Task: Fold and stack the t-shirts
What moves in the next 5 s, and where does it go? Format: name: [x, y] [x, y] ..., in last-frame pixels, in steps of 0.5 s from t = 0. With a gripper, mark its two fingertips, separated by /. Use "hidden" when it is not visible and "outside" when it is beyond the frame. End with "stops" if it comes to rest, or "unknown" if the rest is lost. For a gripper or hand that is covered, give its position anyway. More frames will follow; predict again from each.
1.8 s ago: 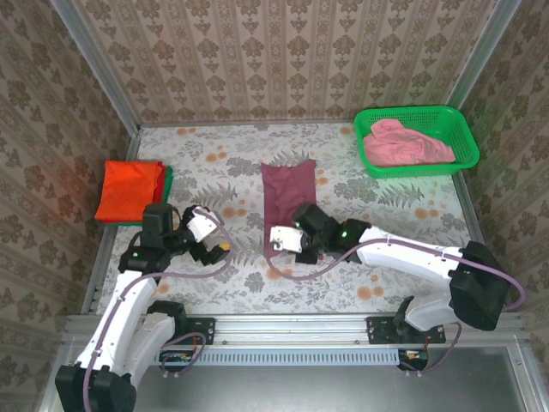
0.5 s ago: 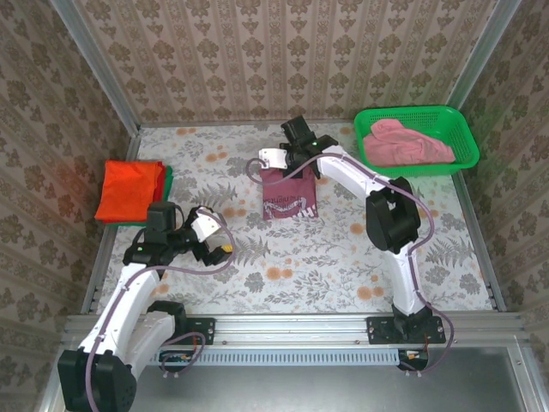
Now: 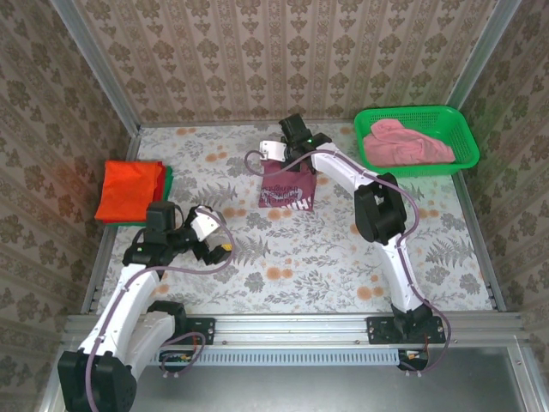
maroon t-shirt with white print: [288, 184] [291, 181] [293, 179] [293, 178] [292, 178] [287, 180] [284, 184] [281, 188] [286, 189] [292, 189] [268, 191]
robot's left gripper: [217, 216]/[233, 244] [216, 213]/[233, 241] [215, 212]/[233, 239] [219, 189]/[245, 194] [243, 167]/[268, 166] [228, 188]/[251, 181] [245, 195]/[265, 187] [258, 190]/[268, 186] [268, 189]/[277, 186] [282, 187]/[283, 187] [256, 186]/[257, 186]
robot's right gripper: [283, 156]/[283, 156] [290, 155]/[290, 155] [293, 159]/[302, 137] [298, 141]/[319, 133] [316, 157]/[331, 159] [308, 167]/[308, 167] [299, 168]/[299, 168] [297, 171]/[297, 171] [297, 171]/[297, 171] [297, 172]/[297, 172] [293, 180]/[312, 180]

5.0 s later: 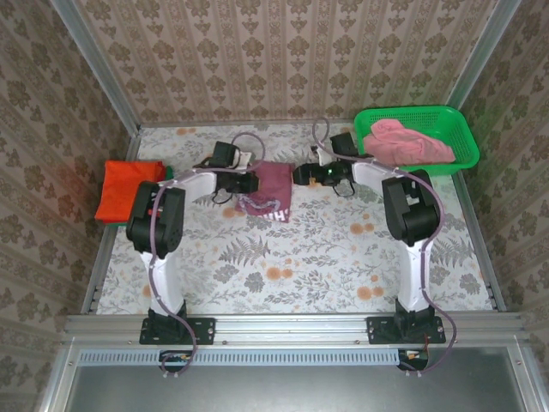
maroon t-shirt with white print: [268, 191] [220, 198] [159, 198] [149, 191] [140, 183] [132, 177] [130, 181] [128, 184] stops
robot's left gripper: [256, 186]/[258, 186] [212, 189]/[214, 189] [155, 187]/[157, 188] [130, 169]/[131, 170] [121, 167]/[123, 167] [122, 170]/[123, 170] [119, 178]/[120, 178] [105, 178]/[134, 178] [101, 162]/[132, 158] [113, 182]/[137, 169] [117, 169]/[146, 160]
robot's right gripper: [293, 180]/[312, 180] [253, 209]/[270, 194] [225, 216]/[240, 195] [224, 215]/[239, 195] [223, 216]/[238, 196] [223, 216]/[239, 197] [224, 218]/[239, 200] [223, 218]/[239, 201] [224, 220]/[240, 202] [224, 220]/[240, 202] [253, 202]/[274, 186]

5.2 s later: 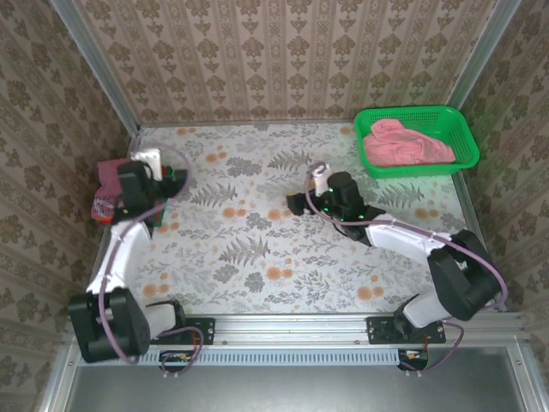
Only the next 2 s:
robot's left gripper: [147, 173]/[179, 171] [158, 221]/[189, 219] [164, 197]/[193, 196] [167, 193]/[196, 193] unknown
robot's right gripper: [289, 194]/[315, 182] [363, 196]/[395, 195] [374, 190]/[405, 193] [371, 189]/[401, 191] unknown

